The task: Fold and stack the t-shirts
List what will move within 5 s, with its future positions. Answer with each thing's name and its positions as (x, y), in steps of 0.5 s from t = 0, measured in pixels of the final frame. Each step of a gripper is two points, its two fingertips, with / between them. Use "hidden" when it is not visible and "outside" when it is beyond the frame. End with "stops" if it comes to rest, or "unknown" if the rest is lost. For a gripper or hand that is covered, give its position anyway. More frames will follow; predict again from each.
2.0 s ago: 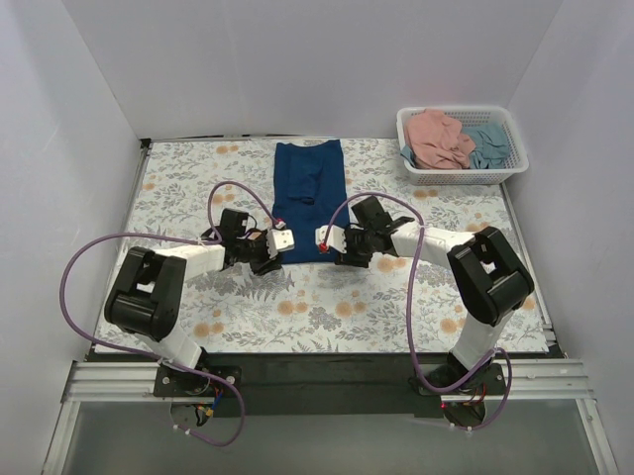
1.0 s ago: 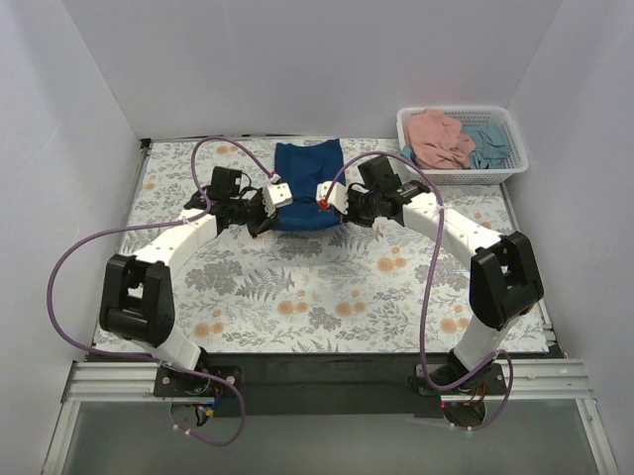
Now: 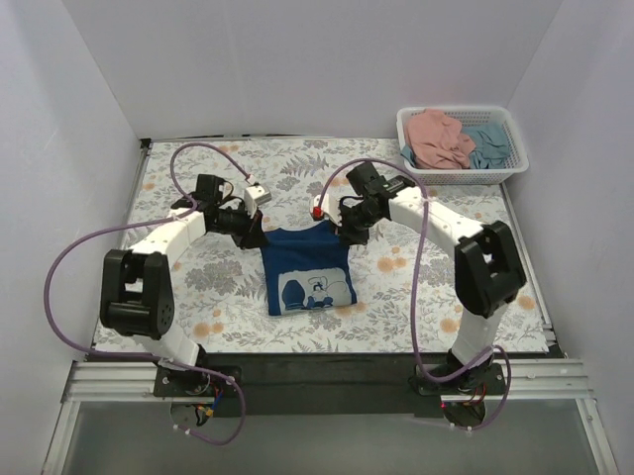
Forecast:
blue t-shirt with white cartoon print: (308, 269) (308, 280) (306, 295) (306, 298) (306, 297) (306, 294) (305, 293) (305, 292) stops
robot's left gripper: (270, 243)/(271, 245) (272, 262)/(273, 263) (283, 252)/(286, 265) (304, 269)/(305, 282) (308, 272)/(308, 274) (305, 251)/(305, 254) (301, 259)/(301, 261) (303, 255)/(303, 258) (303, 248)/(303, 251) (300, 234)/(303, 246) (273, 232)/(279, 242)
robot's right gripper: (341, 245)/(341, 245) (342, 271)/(342, 271) (332, 248)/(332, 246) (309, 257)/(309, 257) (307, 270)/(307, 270) (307, 270)/(307, 270) (306, 265)/(306, 265) (309, 262)/(309, 262) (310, 266)/(310, 266) (310, 259)/(311, 257) (338, 225)/(344, 214)

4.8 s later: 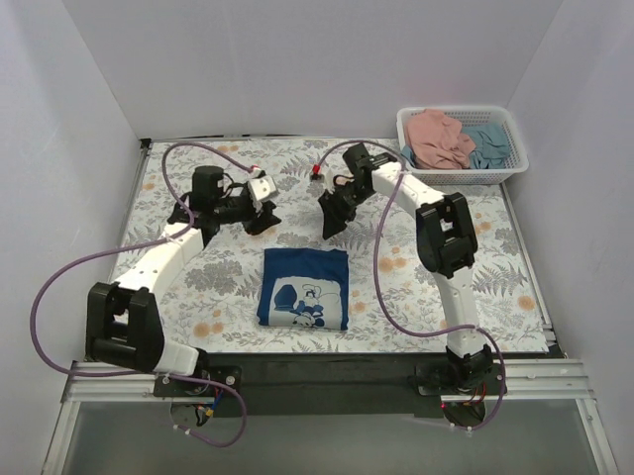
blue t-shirt with white cartoon print: (304, 288) (304, 288) (304, 288) (304, 285) (306, 271) (306, 263) (306, 261) (306, 261) (306, 261) (304, 260) (279, 239)
robot's left gripper: (278, 208)/(283, 221) (272, 240)/(278, 248) (270, 244)/(277, 251) (269, 251)/(270, 252) (266, 239)/(267, 240) (263, 226)/(269, 230) (293, 265)/(302, 265) (288, 288)/(296, 276) (262, 252)/(280, 249) (289, 257)/(317, 265) (244, 230)/(272, 235)
robot's right gripper: (324, 237)/(328, 230) (342, 247)/(346, 236) (342, 259)/(345, 250) (345, 255)/(345, 255) (348, 236)/(348, 236) (343, 228)/(352, 216) (322, 261)/(332, 253) (325, 290)/(334, 296) (347, 264)/(358, 261) (389, 240)/(407, 236) (391, 242)/(411, 238)

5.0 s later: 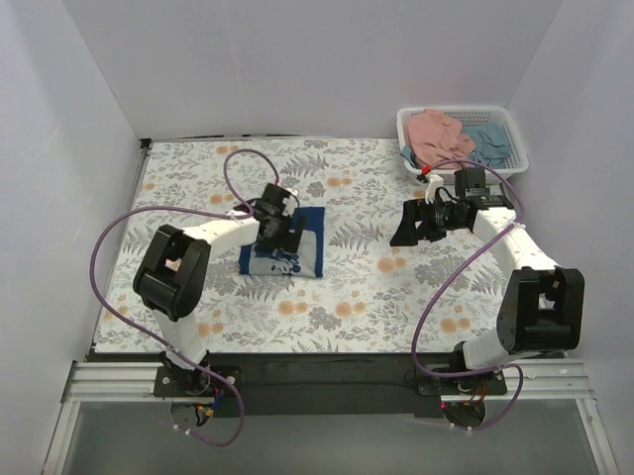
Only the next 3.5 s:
blue t-shirt with white cartoon print: (283, 242) (213, 192) (191, 179) (191, 179) (191, 179) (192, 174) (192, 162) (192, 160)
robot's left gripper: (266, 241)/(293, 249) (183, 190)/(208, 194) (168, 180)/(194, 185) (166, 196)/(190, 196) (183, 222)/(199, 220) (183, 203)/(201, 200) (183, 189)/(201, 186) (190, 187)/(214, 180)

